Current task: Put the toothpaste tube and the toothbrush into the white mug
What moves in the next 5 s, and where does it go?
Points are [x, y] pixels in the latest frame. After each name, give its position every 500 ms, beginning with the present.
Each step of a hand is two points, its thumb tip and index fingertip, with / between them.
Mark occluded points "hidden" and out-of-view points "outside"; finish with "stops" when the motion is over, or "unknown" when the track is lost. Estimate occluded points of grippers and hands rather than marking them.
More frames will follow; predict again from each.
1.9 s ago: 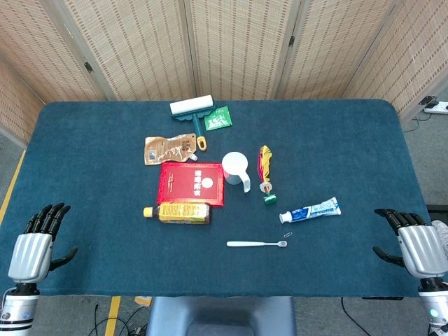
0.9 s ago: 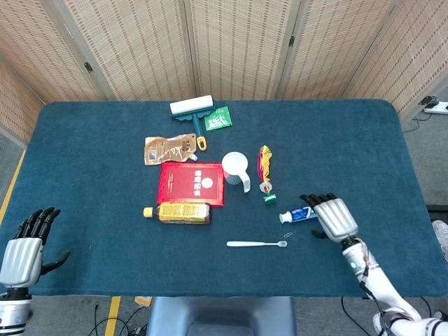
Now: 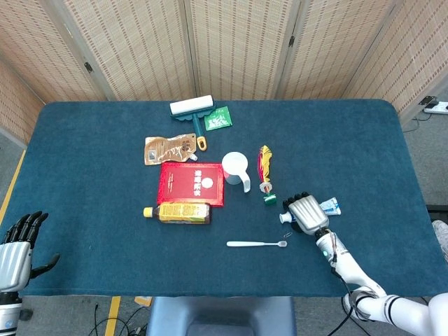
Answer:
blue and white toothpaste tube: [312, 211] [302, 216] [278, 215] [263, 216] [270, 219] [289, 227] [293, 229] [293, 229] [290, 226] [278, 193] [260, 161]
left robot hand: [58, 255]/[48, 214] [58, 255]/[47, 214] [59, 253]/[48, 213] [61, 253]/[51, 212] [63, 254]/[53, 213] [65, 254]/[57, 212] [66, 255]/[58, 214] [62, 257]/[53, 216] [59, 258]/[50, 217] stops
right robot hand: [292, 224]/[284, 208] [285, 223]/[278, 209] [269, 220]/[267, 204] [261, 220]/[262, 202] [273, 222]/[271, 202] [298, 221]/[293, 188] [303, 236]/[292, 205] [293, 240]/[285, 218] [288, 234]/[283, 219] [277, 201]/[278, 187] [260, 172]/[265, 157]

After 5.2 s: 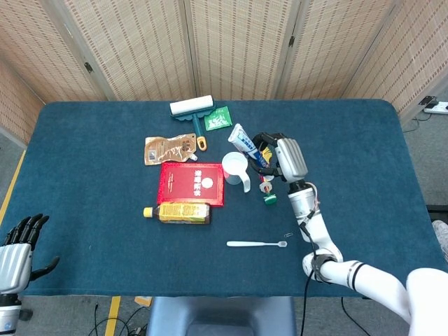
blue and white toothpaste tube: [249, 149] [230, 139] [220, 141] [223, 145] [228, 150] [231, 154] [233, 156] stops
left robot hand: [58, 258]/[48, 217] [53, 260]/[43, 219] [47, 262]/[36, 221] [46, 263]/[35, 221] [48, 263]/[37, 222] [49, 262]/[37, 221] [49, 260]/[37, 219] [56, 256]/[46, 216] [57, 259]/[48, 217] [52, 262]/[41, 220] [49, 263]/[37, 222]
right robot hand: [251, 161]/[255, 146] [230, 150]/[235, 138] [219, 149]/[225, 138] [222, 151]/[228, 140] [227, 155]/[233, 137] [231, 156]/[233, 133] [241, 159]/[243, 129] [260, 183]/[255, 160] [263, 224]/[254, 211] [248, 245]/[238, 232] [244, 247]/[232, 234]

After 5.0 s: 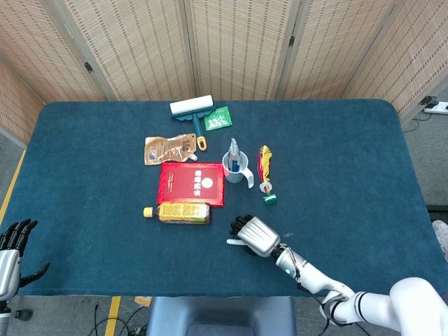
white toothbrush: [256, 244] [255, 243] [250, 237] [249, 236] [249, 235] [246, 232] [241, 226] [237, 227] [239, 226] [256, 215] [266, 221]
left robot hand: [49, 263]/[37, 222] [48, 264]/[36, 223] [47, 265]/[35, 223] [48, 264]/[36, 223] [47, 264]/[35, 223] [47, 264]/[35, 223] [48, 264]/[36, 222] [53, 262]/[41, 220] [55, 263]/[45, 221] [57, 263]/[48, 221] [58, 262]/[49, 220]
right robot hand: [244, 247]/[232, 234] [239, 246]/[229, 234] [237, 245]/[229, 235] [239, 248]/[229, 236] [237, 248]/[226, 237] [234, 244]/[226, 235] [232, 239]/[227, 231] [236, 230]/[232, 225] [244, 220]/[243, 211] [263, 222]/[258, 199] [283, 220]/[285, 183]

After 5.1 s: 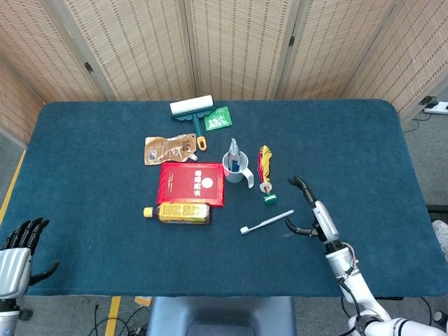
white toothbrush: [267, 222] [269, 225] [269, 225] [269, 225] [269, 226] [270, 226] [270, 217] [272, 189] [263, 155] [249, 148] [244, 151]
left robot hand: [58, 262]/[49, 220] [56, 264]/[46, 222] [50, 267]/[40, 225] [51, 267]/[40, 225] [49, 267]/[39, 226] [49, 267]/[39, 226] [52, 266]/[41, 225] [54, 265]/[44, 224] [52, 266]/[42, 224] [49, 267]/[39, 225] [49, 267]/[39, 225]
right robot hand: [286, 219]/[288, 181] [276, 226]/[268, 210] [265, 232]/[256, 222] [267, 231]/[257, 222] [266, 231]/[257, 222] [266, 231]/[258, 222] [266, 223]/[261, 214] [268, 194]/[267, 185] [263, 160]/[263, 151] [248, 152]/[250, 144] [243, 153]/[246, 145]

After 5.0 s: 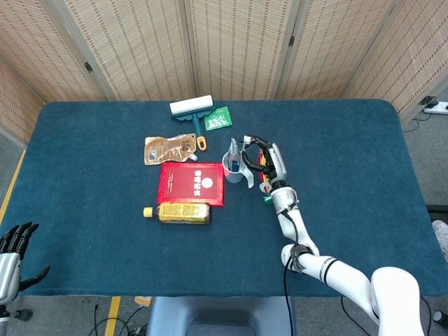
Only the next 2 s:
white toothbrush: [244, 151] [245, 162] stops
left robot hand: [49, 267]/[38, 225] [50, 265]/[39, 223] [52, 260]/[42, 218] [58, 257]/[48, 215] [64, 255]/[54, 214]
right robot hand: [243, 153]/[246, 145] [244, 158]/[248, 138] [269, 165]/[268, 141] [319, 200]/[317, 174] [363, 233]/[362, 206]

